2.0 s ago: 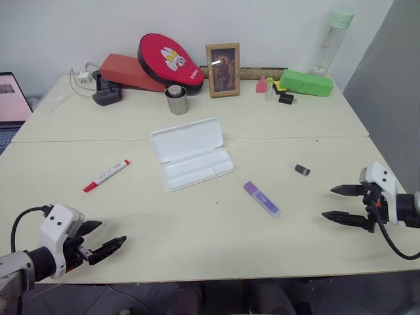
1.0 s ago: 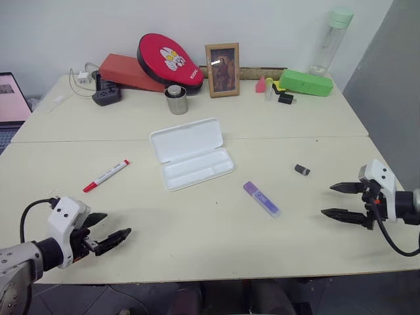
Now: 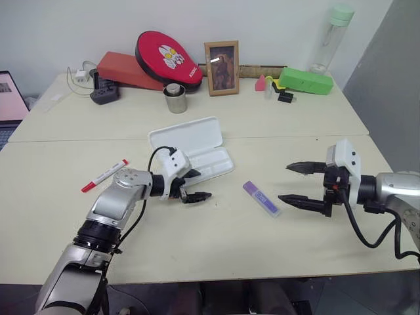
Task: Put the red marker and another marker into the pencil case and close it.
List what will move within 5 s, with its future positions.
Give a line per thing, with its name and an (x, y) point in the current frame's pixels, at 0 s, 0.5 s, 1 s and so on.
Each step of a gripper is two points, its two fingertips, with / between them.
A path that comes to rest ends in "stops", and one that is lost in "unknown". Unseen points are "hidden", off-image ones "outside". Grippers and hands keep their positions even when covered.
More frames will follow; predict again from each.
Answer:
white plastic pencil case: (192, 154) (192, 154) (191, 156) (184, 176) (183, 188) stops
left gripper: (201, 174)/(212, 195) (203, 174)/(213, 193) (203, 179)/(208, 184) (192, 203)/(195, 208) (188, 217)/(190, 223) (190, 219)/(190, 231) (195, 194)/(199, 226) (106, 145)/(128, 159) (105, 168)/(122, 177) (110, 177)/(117, 182) (113, 169)/(118, 172)
right gripper: (285, 168)/(278, 197) (285, 166)/(276, 196) (283, 156)/(273, 187) (282, 153)/(272, 184) (281, 153)/(271, 184) (281, 154)/(272, 185) (278, 156)/(270, 188) (266, 151)/(260, 184) (265, 152)/(259, 186) (266, 152)/(260, 187) (264, 157)/(261, 195)

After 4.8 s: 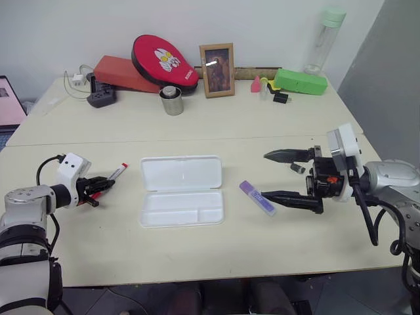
red and white marker: (107, 183) (112, 161) (151, 182) (184, 199) (188, 196) (189, 199) stops
purple glue pen: (258, 198) (261, 199) (261, 199) (261, 199) (261, 199) (261, 199) (261, 199) (261, 199) (259, 199) (226, 195) (191, 199)
left gripper: (110, 179)/(115, 182) (117, 156)/(122, 158) (155, 177)/(159, 182) (187, 196)/(189, 203) (192, 192)/(193, 199) (194, 188)/(194, 207) (208, 179)/(210, 203) (222, 169)/(227, 199) (219, 166)/(225, 197) (177, 177)/(186, 207) (144, 185)/(156, 215)
right gripper: (263, 156)/(261, 194) (264, 158)/(262, 196) (269, 159)/(265, 196) (274, 159)/(268, 196) (274, 159)/(268, 195) (273, 161)/(267, 197) (272, 178)/(263, 205) (271, 195)/(258, 212) (267, 201)/(260, 210) (237, 194)/(233, 205) (205, 194)/(201, 208)

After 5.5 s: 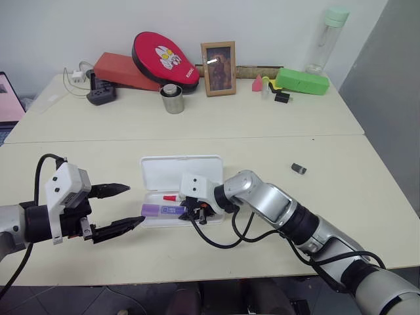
small black eraser: (299, 169) hidden hidden hidden hidden hidden hidden (274, 178) (225, 197) (211, 208) (209, 212)
left gripper: (131, 188)/(146, 217) (131, 184)/(146, 213) (133, 180)/(147, 209) (132, 174)/(146, 202) (170, 176)/(179, 206) (191, 171)/(199, 202) (207, 165)/(216, 196) (204, 170)/(212, 201) (180, 181)/(187, 212) (173, 178)/(181, 209) (174, 175)/(183, 207)
right gripper: (182, 204)/(178, 218) (188, 198)/(184, 217) (195, 189)/(191, 217) (217, 177)/(210, 205) (267, 159)/(253, 178) (284, 158)/(272, 170) (294, 161)/(286, 167) (272, 174)/(268, 178) (223, 194)/(221, 200) (209, 204)/(206, 211) (207, 203)/(204, 221)

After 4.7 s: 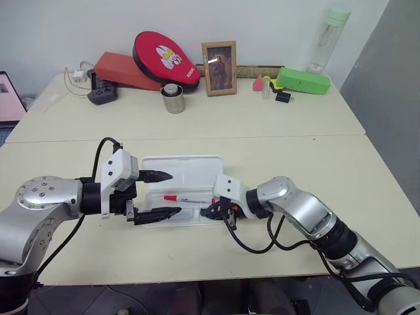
white plastic pencil case: (182, 191) (182, 191) (182, 191) (182, 191) (182, 191) (182, 191) (182, 191) (182, 192) (183, 195) (183, 201) (183, 208)
left gripper: (173, 177)/(182, 209) (175, 173)/(183, 205) (173, 128)/(184, 155) (181, 121)/(190, 143) (178, 122)/(188, 144) (176, 127)/(184, 146) (178, 136)/(183, 148) (180, 146)/(183, 152) (184, 157)/(185, 160) (189, 178)/(191, 181) (194, 198)/(196, 201)
right gripper: (207, 209)/(204, 215) (207, 199)/(203, 225) (228, 167)/(222, 196) (249, 146)/(239, 173) (251, 150)/(246, 163) (252, 143)/(241, 173) (253, 142)/(241, 171) (253, 141)/(241, 171) (252, 143)/(242, 173) (251, 153)/(243, 186) (250, 164)/(244, 198)

